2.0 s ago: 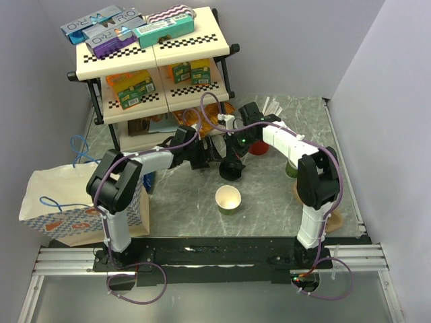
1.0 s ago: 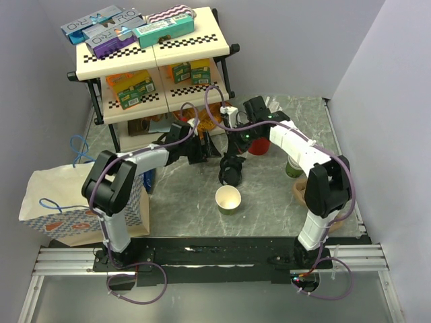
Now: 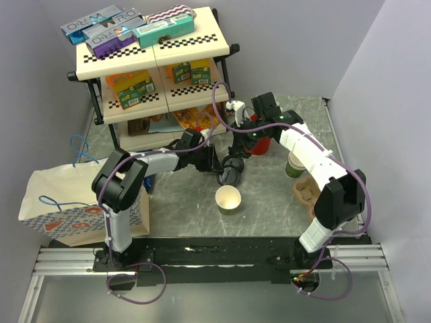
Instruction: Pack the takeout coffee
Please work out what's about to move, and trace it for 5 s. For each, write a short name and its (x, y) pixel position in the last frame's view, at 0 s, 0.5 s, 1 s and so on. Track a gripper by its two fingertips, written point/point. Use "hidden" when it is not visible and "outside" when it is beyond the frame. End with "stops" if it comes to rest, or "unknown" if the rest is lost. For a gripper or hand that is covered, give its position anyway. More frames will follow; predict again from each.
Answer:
black cup lid: (228, 176) (230, 172) (229, 168) (223, 171) (216, 180) (216, 180) (216, 180) (216, 180) (217, 180) (216, 179) (211, 172)
robot's left gripper: (218, 170)/(222, 170) (221, 171)/(221, 171) (223, 154)/(223, 154) (221, 157)/(221, 157) (216, 157)/(225, 157) (204, 157)/(214, 160) (203, 176)/(206, 187) (210, 181)/(208, 193) (211, 184)/(208, 194) (211, 186)/(209, 191) (207, 187)/(207, 187)
robot's right gripper: (233, 149)/(233, 149) (234, 149)/(234, 149) (236, 148)/(236, 148) (236, 147)/(236, 147) (237, 147)/(237, 147) (239, 149)/(239, 149) (244, 148)/(247, 144) (251, 146)/(255, 142) (255, 145)/(259, 141) stops

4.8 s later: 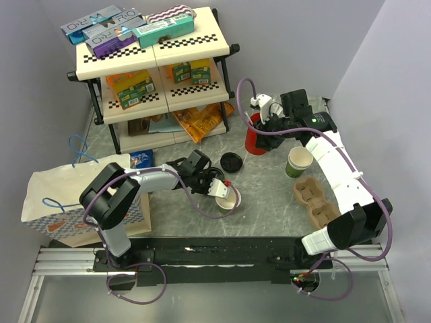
black cup lid: (213, 178) (208, 166) (228, 161) (234, 191) (232, 195) (231, 195) (230, 194) (229, 194) (229, 193) (230, 192) (232, 190)
robot's left gripper: (210, 188)/(210, 189) (205, 176)/(205, 176) (223, 166)/(223, 166) (229, 193)/(229, 193) (228, 195)/(228, 195) (229, 193)/(229, 193) (228, 192)/(228, 192) (226, 193)/(227, 194) (224, 191)/(225, 193) (222, 185)/(224, 187) (220, 183)/(224, 185)
robot's right gripper: (256, 146)/(260, 142) (256, 140)/(260, 136) (249, 151)/(257, 141) (248, 178)/(255, 167) (243, 190)/(250, 175) (237, 194)/(243, 181) (233, 194)/(239, 181) stops

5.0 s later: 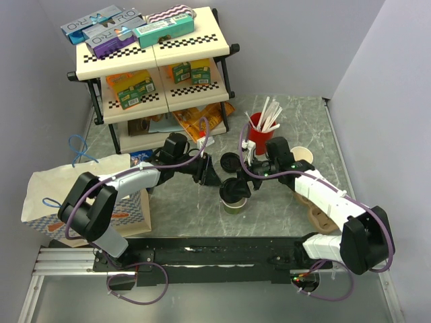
black cup lid: (232, 190) (232, 190) (233, 190) (235, 192) (237, 193) (238, 195) (239, 197) stops
robot's left gripper: (220, 183)/(224, 185) (220, 180)/(224, 183) (220, 180)/(224, 183) (222, 184)/(225, 187) (222, 185)/(226, 188) (223, 187)/(227, 190) (223, 190)/(227, 193) stops

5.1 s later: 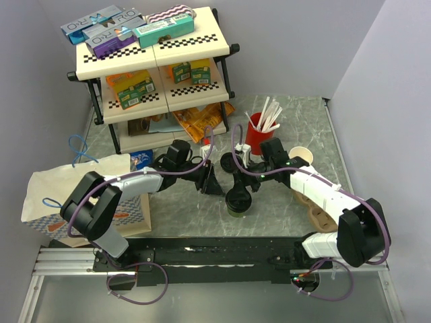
robot's left gripper: (223, 191)/(225, 195) (222, 191)/(226, 198) (225, 187)/(231, 194) (225, 189)/(231, 195) (224, 190)/(232, 193) (225, 192)/(232, 193) (225, 193)/(232, 192) (226, 188)/(233, 189) (231, 182)/(238, 183) stops
robot's right gripper: (229, 198)/(237, 187) (227, 193)/(236, 181) (237, 187)/(247, 179) (241, 198)/(250, 194) (241, 197)/(248, 197) stops

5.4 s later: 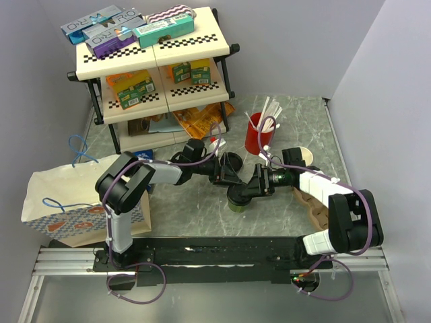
robot's left gripper: (233, 185)/(241, 183) (231, 187)/(239, 185) (233, 186)/(241, 185) (228, 181)/(237, 184) (221, 186)/(228, 190) (223, 186)/(230, 188) (223, 188)/(231, 188) (224, 193)/(231, 189) (225, 194)/(232, 190) (228, 185)/(235, 185) (226, 181)/(234, 184)
robot's right gripper: (241, 194)/(247, 195) (240, 195)/(246, 196) (240, 194)/(246, 194) (239, 194)/(247, 193) (238, 194)/(245, 192) (239, 199)/(246, 198) (238, 202)/(245, 203) (236, 203)/(242, 206) (233, 205)/(241, 208) (235, 209)/(243, 204) (236, 206)/(245, 198)

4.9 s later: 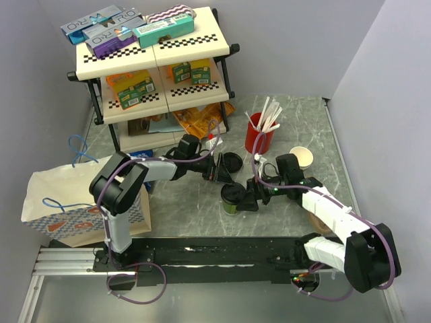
green paper cup: (232, 199) (233, 201) (233, 202) (232, 202) (233, 202) (241, 189) (259, 168) (273, 156) stops
black cup lid: (233, 193) (233, 197) (233, 199) (233, 199) (233, 198) (242, 185) (260, 163) (274, 151) stops
robot's left gripper: (226, 182)/(234, 183) (227, 170)/(234, 175) (199, 133)/(208, 143) (193, 133)/(203, 143) (192, 132)/(202, 142) (192, 131)/(202, 140) stops
robot's right gripper: (236, 207)/(245, 199) (238, 196)/(245, 182) (238, 205)/(233, 182) (238, 208)/(230, 186) (237, 209)/(229, 189) (240, 198)/(237, 178) (260, 165)/(264, 148) (271, 157)/(278, 142) (273, 155)/(281, 142) (271, 155)/(281, 142) (282, 153)/(296, 138)

